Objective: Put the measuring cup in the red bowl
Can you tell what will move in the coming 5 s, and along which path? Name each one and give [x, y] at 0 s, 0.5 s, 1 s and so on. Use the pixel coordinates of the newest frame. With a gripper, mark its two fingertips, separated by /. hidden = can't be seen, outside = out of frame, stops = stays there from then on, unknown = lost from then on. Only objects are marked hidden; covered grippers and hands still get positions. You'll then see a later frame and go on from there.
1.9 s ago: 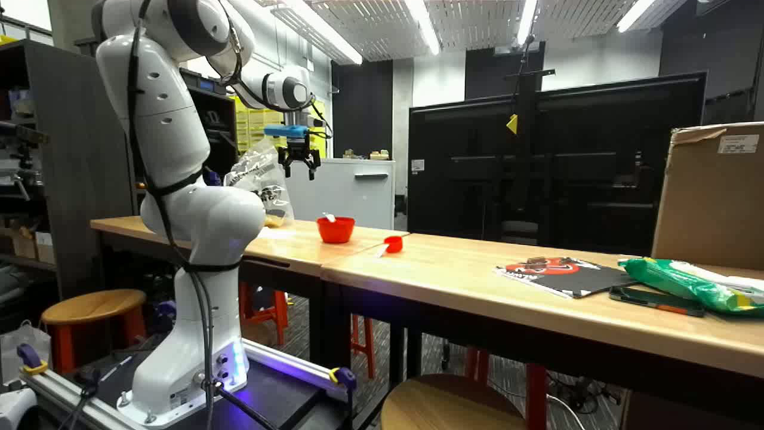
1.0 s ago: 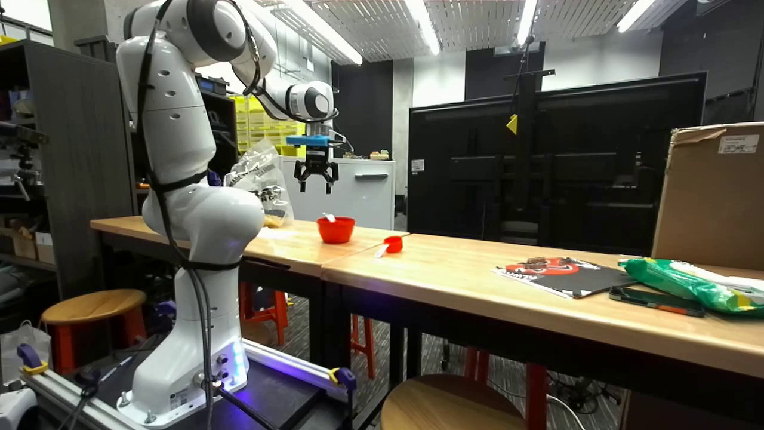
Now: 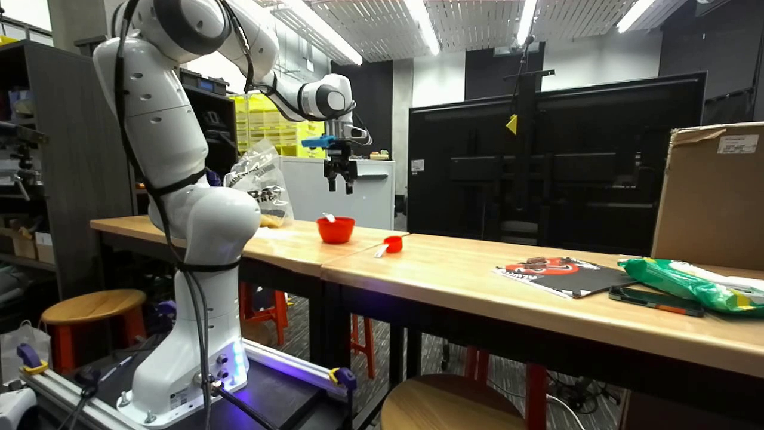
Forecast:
gripper: [348, 194]/[333, 191] [338, 199]/[327, 198] [338, 182]/[318, 183] [357, 192]/[340, 186] [362, 202]/[346, 193] [355, 207]/[335, 202] [358, 216]/[339, 215] [360, 230]/[341, 226] [371, 226]/[348, 222] [375, 230]/[352, 227] [384, 230]/[362, 227]

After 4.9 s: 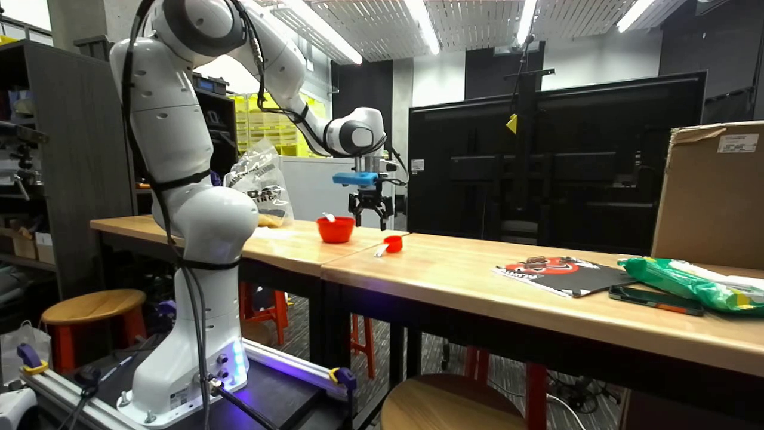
gripper: [382, 230]/[359, 227] [388, 234]/[366, 230] [385, 242]/[362, 237] [385, 244]/[363, 239] [390, 240]/[368, 236] [390, 244]/[369, 240] [393, 262]/[371, 255] [394, 262]/[371, 257] [395, 244]/[373, 240] [396, 211]/[374, 209] [393, 213]/[371, 212]

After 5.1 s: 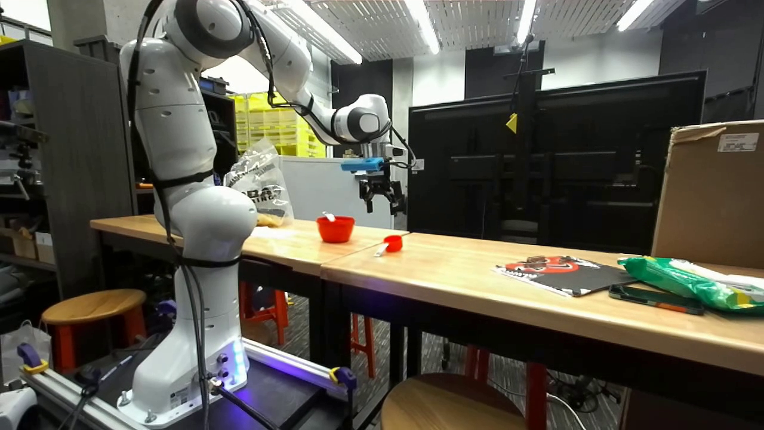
gripper: [392, 215]/[371, 213] [390, 227]/[369, 224] [388, 230]/[367, 227] [385, 230]/[365, 227] [384, 226]/[364, 223] [391, 240]/[371, 234] [393, 235]/[371, 231] [386, 235]/[364, 232] stops

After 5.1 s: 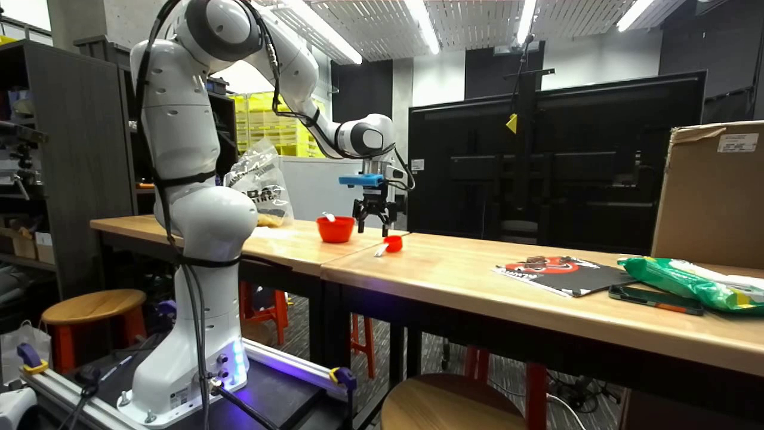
red measuring cup with white handle: [390, 245] [390, 245] [390, 245] [390, 245] [390, 245] [391, 245] [396, 238] [399, 230] [384, 213] [372, 214] [363, 213]
gripper: [384, 237]/[362, 233] [384, 237]/[361, 234] [388, 239]/[364, 236] [402, 248]/[378, 244] [405, 249]/[380, 246] [397, 251]/[385, 249] [395, 251]/[392, 251] [397, 237]/[393, 236] [381, 218]/[377, 219] [371, 219]/[367, 219] [362, 215]/[359, 216]

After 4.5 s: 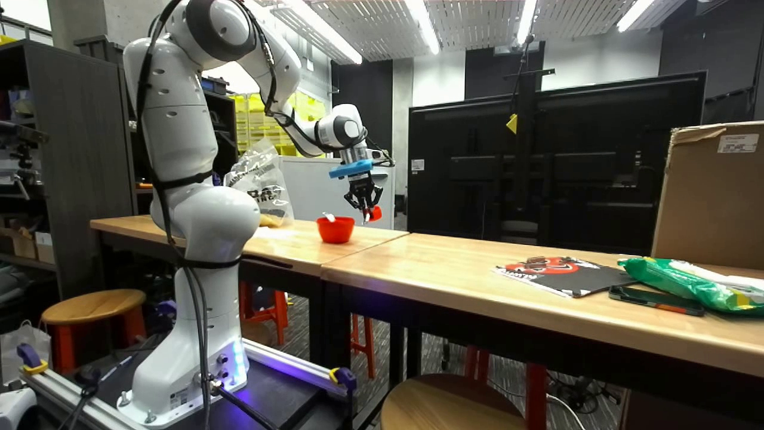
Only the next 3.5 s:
red measuring cup with white handle: [372, 214] [364, 213] [355, 212] [347, 213] [338, 216] [335, 219] stops
gripper: [371, 219]/[367, 219] [363, 215]/[359, 216] [354, 215]/[350, 216] [348, 215]/[345, 216] [340, 218]/[336, 219] [339, 218]/[332, 220] [346, 214]/[327, 219] [362, 199]/[339, 205]

